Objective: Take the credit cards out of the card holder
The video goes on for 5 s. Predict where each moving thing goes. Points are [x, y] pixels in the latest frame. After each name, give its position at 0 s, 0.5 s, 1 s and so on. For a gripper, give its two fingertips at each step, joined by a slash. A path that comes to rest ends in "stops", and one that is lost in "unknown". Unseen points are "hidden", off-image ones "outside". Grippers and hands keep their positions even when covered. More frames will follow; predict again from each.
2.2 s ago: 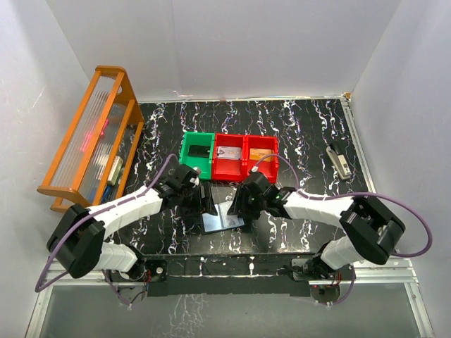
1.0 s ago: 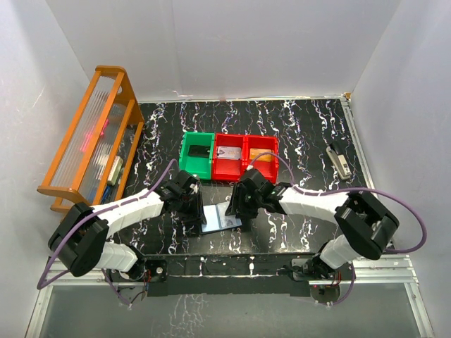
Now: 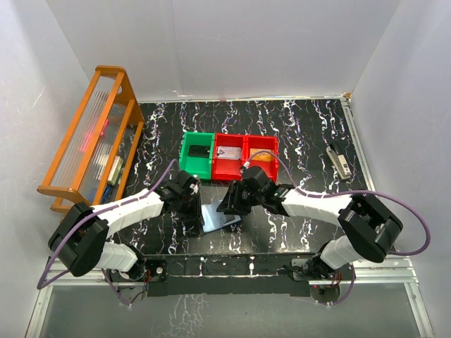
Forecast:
white card with magnetic stripe: [224, 213] [219, 213] [215, 216] [212, 218] [212, 217] stops

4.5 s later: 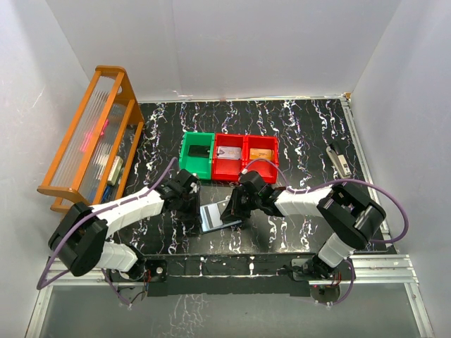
left gripper: [198, 224]/[202, 223] [202, 223]/[209, 221] [202, 223]/[208, 222] [202, 223]/[206, 223] [202, 224]/[206, 223] [202, 224]/[206, 223] [201, 224]/[205, 223] [199, 221]/[204, 219] [203, 219]/[209, 218] stops

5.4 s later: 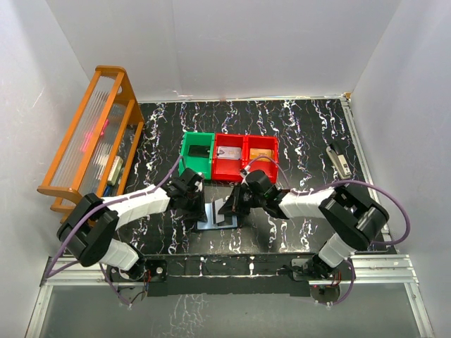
white card with magnetic stripe: [222, 211] [231, 187] [230, 163] [227, 153] [227, 154] hidden hidden hidden hidden hidden [229, 152]
left gripper: [203, 223]/[207, 221] [199, 212]/[207, 209] [191, 208]/[199, 204] [182, 207]/[190, 203] [178, 207]/[186, 202] [175, 207]/[183, 202] [174, 206]/[181, 202] [174, 206]/[181, 202] [175, 208]/[183, 203] [185, 204]/[195, 198] [195, 202]/[207, 196]
right gripper: [218, 213]/[222, 214] [230, 189]/[233, 192] [232, 167]/[234, 170] [229, 151]/[231, 154] [225, 148]/[227, 151] [221, 151]/[223, 154] [220, 153]/[222, 156] [219, 156]/[222, 158] [219, 156]/[223, 161] [224, 156]/[232, 164] [229, 171]/[240, 181]

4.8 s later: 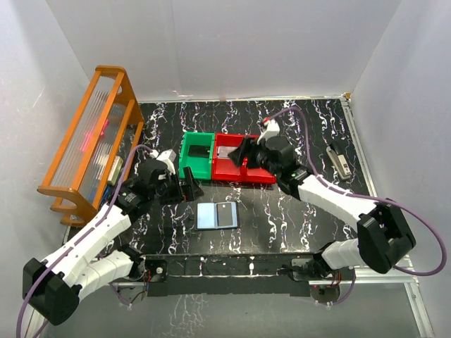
left gripper: [192, 201]/[204, 194] [200, 204]/[215, 199] [202, 206]/[217, 201] [206, 210]/[218, 206] [209, 214]/[218, 211] [208, 217]/[216, 213] [211, 217]/[217, 215] [212, 218]/[217, 216] [212, 219]/[218, 216] [212, 220]/[217, 217] [210, 222]/[215, 219]
right gripper: [228, 155]/[239, 166] [230, 203]/[243, 208] [227, 210]/[239, 214] [226, 211]/[237, 214] [225, 211]/[235, 215] [226, 212]/[235, 216] [227, 213]/[236, 217] stops

